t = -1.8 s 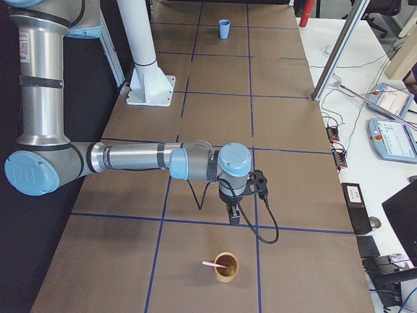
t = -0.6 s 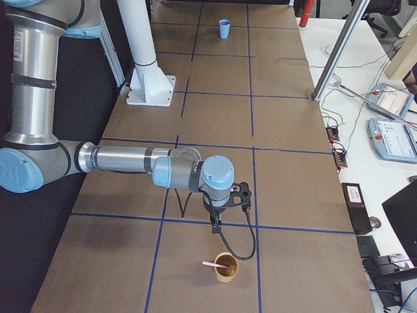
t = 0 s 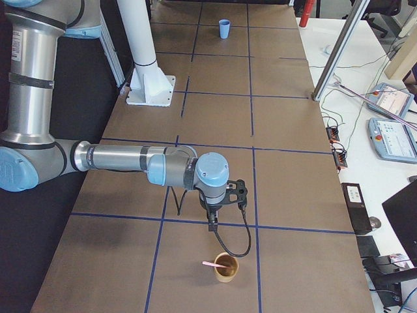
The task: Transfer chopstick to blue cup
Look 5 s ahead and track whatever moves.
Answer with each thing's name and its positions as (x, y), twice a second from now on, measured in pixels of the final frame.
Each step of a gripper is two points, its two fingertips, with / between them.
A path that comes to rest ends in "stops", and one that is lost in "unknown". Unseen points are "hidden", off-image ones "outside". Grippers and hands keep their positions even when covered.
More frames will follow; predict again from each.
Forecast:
blue cup: (224, 29) (224, 29) (224, 29) (224, 29) (227, 38) (231, 48) (227, 66) (221, 84) stops
robot's left gripper: outside/(233, 1) (231, 9)/(230, 14) (225, 17)/(223, 21) (224, 22)/(223, 24) (230, 26)/(230, 27) (230, 42)/(230, 43) (220, 68)/(220, 68) (219, 80)/(219, 80) (219, 79)/(220, 80) (220, 79)/(220, 80) (219, 75)/(220, 80)

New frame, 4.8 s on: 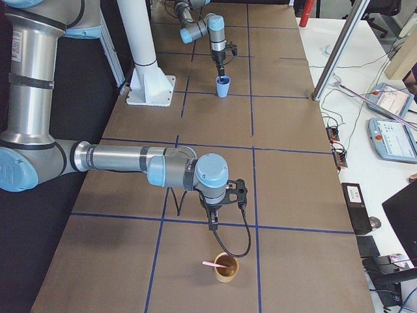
pink chopstick: (216, 265) (216, 265) (216, 265) hidden hidden hidden hidden hidden (226, 224) (228, 169) (231, 113)
tan wooden cup: (226, 267) (226, 267) (226, 267) (226, 267) (226, 267) (226, 267) (226, 267) (230, 268) (238, 269) stops
robot's left gripper: (219, 78)/(220, 81) (218, 73)/(220, 78) (217, 70)/(219, 76) (216, 68)/(218, 73) (216, 67)/(218, 73) (216, 67)/(218, 72) (216, 67)/(217, 72) (215, 67)/(217, 72) (216, 67)/(217, 72) (214, 60)/(215, 64) (214, 57)/(216, 61)
robot's right gripper: (212, 200)/(213, 224) (213, 210)/(214, 235) (232, 233)/(230, 262) (224, 247)/(216, 275) (219, 249)/(211, 276) (212, 253)/(207, 271) (208, 260)/(208, 263) (215, 249)/(214, 252) (209, 211)/(208, 213) (218, 152)/(217, 154) (233, 82)/(232, 84)

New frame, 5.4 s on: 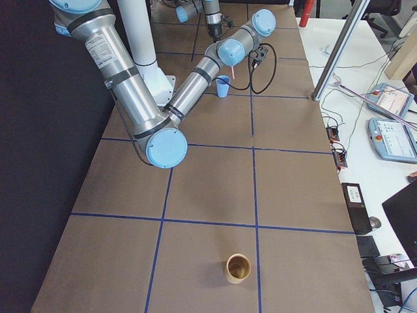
pink chopstick: (233, 70) (229, 72) (226, 73) (226, 79) (227, 82) stops
robot's left gripper: (217, 55)/(219, 58) (216, 51)/(218, 55) (216, 51)/(218, 55) (216, 51)/(218, 55) (218, 49)/(220, 53) (226, 36)/(227, 41) (234, 14)/(232, 20) outside outside outside outside
robot's right gripper: (228, 57)/(227, 59) (226, 52)/(225, 53) (222, 59)/(222, 60) (224, 70)/(223, 72) (232, 65)/(227, 75) (249, 86)/(241, 103) (246, 137)/(242, 157) (232, 184)/(232, 206) (223, 203)/(225, 226) (228, 204)/(230, 228) (228, 206)/(230, 230)

